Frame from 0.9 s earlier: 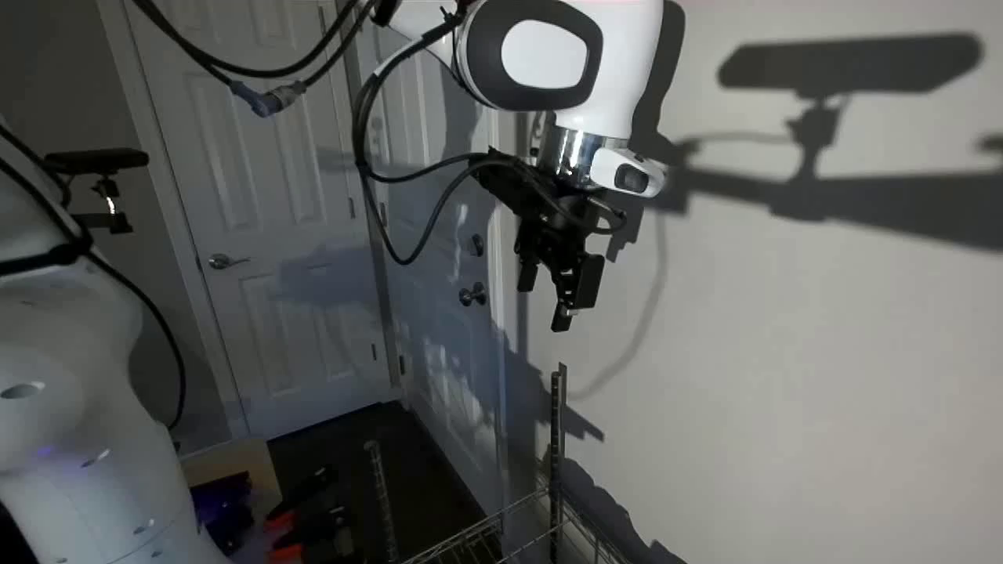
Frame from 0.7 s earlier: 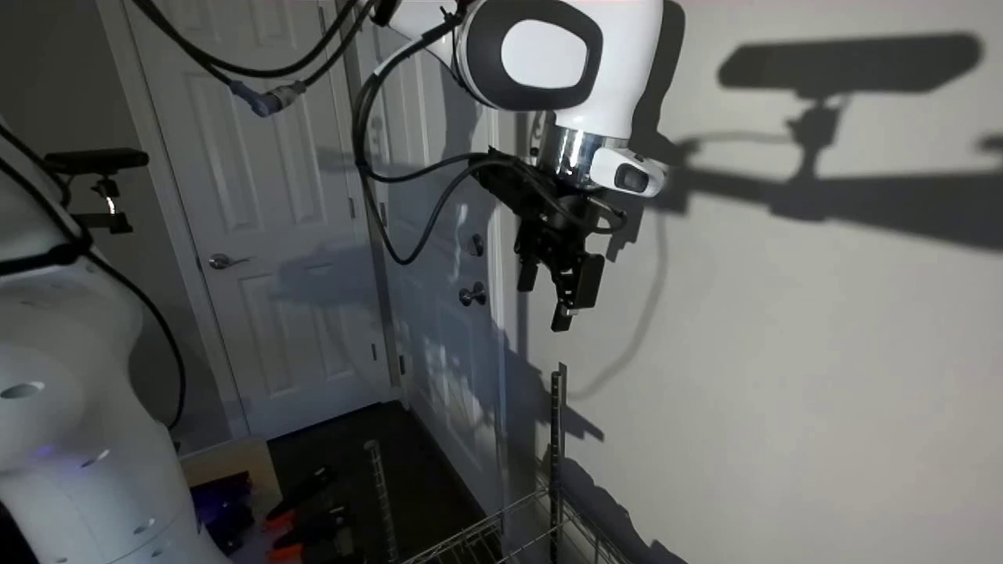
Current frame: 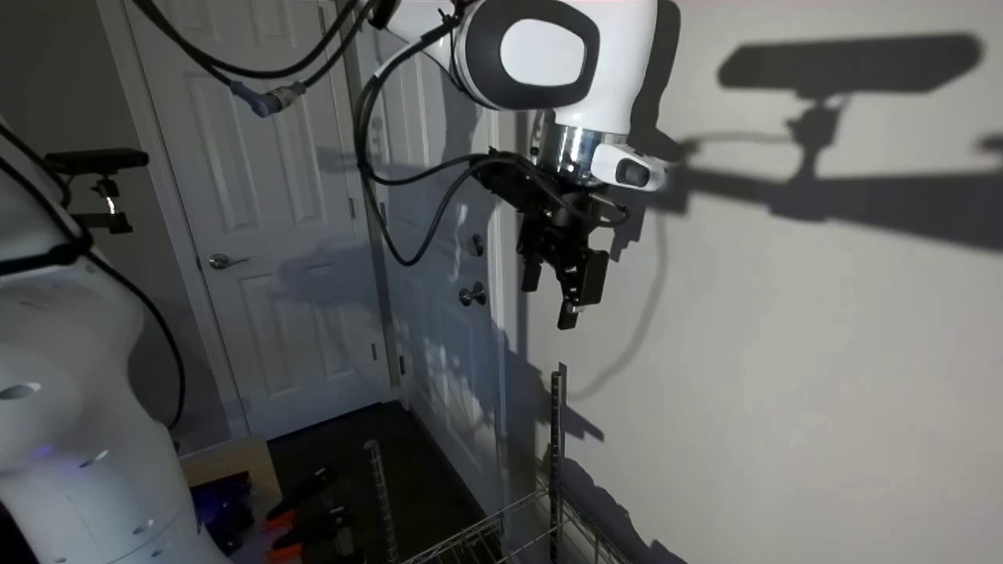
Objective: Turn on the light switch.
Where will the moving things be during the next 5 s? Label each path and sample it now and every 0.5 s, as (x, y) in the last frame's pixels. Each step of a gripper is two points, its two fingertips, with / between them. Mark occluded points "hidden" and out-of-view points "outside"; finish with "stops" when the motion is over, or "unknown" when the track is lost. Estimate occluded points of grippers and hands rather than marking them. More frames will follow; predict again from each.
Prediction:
gripper: (564, 328)/(531, 294) (571, 309)/(530, 296) (494, 287)/(458, 288) (432, 278)/(398, 279) (423, 234)/(388, 241) (427, 222)/(391, 231) (432, 221)/(397, 230) (462, 224)/(440, 227) (464, 215)/(459, 216) (464, 198)/(462, 198) (477, 169)/(475, 169)

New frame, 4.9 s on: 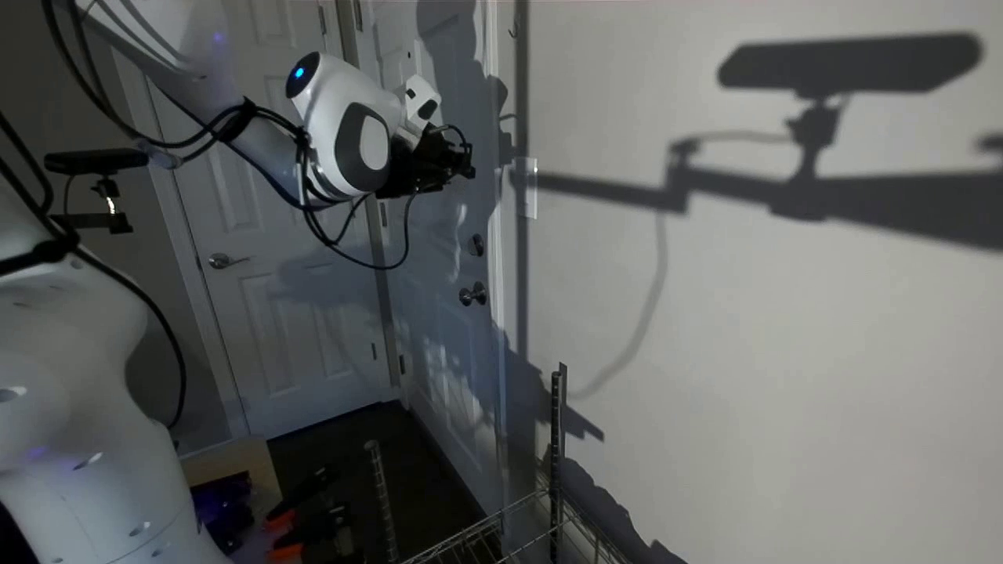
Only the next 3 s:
gripper: (473, 174)/(471, 174) (492, 178)/(490, 178) (499, 187)/(497, 187) (505, 183)/(503, 183) (512, 185)/(510, 185) stops

